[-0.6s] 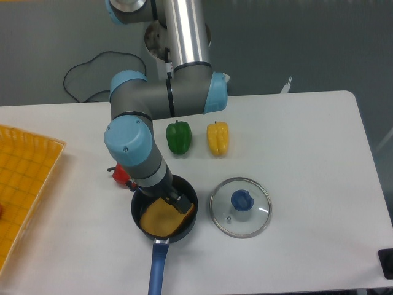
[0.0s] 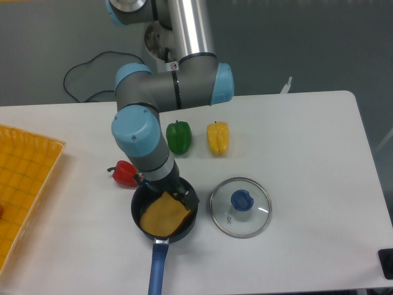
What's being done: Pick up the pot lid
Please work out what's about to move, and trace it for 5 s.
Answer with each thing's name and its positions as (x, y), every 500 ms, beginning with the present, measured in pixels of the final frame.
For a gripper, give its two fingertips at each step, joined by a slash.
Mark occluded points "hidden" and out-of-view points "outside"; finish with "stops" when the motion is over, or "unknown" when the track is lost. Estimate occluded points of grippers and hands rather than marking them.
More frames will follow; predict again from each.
gripper: (188, 206)/(160, 188) (199, 210)/(171, 193) (219, 204)/(195, 181) (232, 208)/(210, 182) (250, 206)/(229, 181) (252, 217)/(229, 192) (251, 218)/(229, 193) (253, 216)/(233, 191) stops

